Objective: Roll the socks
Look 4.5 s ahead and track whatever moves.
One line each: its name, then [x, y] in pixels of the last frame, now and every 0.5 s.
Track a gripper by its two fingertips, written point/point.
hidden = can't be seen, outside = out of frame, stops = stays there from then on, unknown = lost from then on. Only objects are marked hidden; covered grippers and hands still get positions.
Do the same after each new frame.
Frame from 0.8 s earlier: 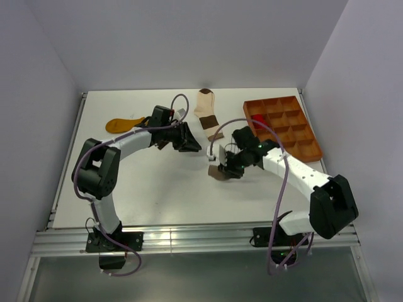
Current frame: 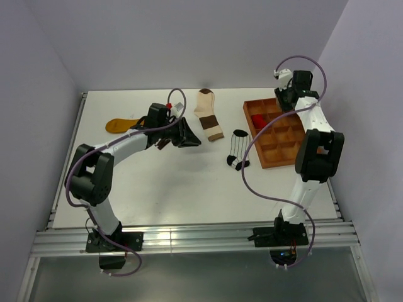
robot's right gripper: [282, 107]/[286, 105] [283, 115]/[288, 113] [279, 123]/[283, 121] [277, 124]/[281, 123] [277, 124]/[282, 124] [279, 128]/[283, 128] [278, 129]/[284, 128] [276, 124]/[286, 123] [276, 112]/[294, 108] [246, 134]/[262, 123]

